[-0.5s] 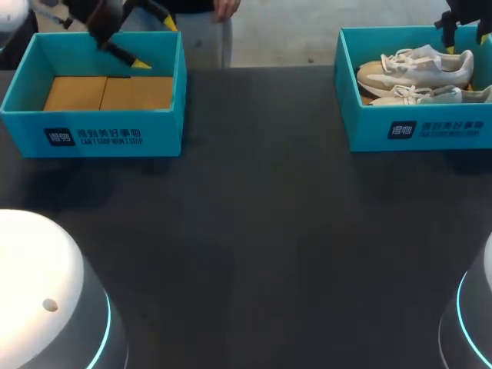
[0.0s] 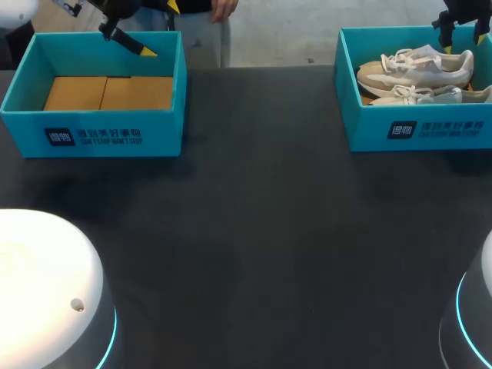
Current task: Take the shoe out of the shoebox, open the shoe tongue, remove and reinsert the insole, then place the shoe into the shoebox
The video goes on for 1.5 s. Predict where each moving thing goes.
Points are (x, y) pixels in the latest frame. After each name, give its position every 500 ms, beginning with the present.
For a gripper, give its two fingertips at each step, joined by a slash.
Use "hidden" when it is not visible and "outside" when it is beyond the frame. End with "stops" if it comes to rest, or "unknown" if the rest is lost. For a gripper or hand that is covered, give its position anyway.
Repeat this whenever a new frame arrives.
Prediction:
robot's left gripper: (175, 15)/(155, 52) (171, 13)/(165, 53) (156, 22)/(167, 55) (142, 40)/(170, 62)
robot's right gripper: (450, 52)/(474, 43) (447, 53)/(471, 44) (446, 57)/(472, 48) (452, 61)/(481, 53)

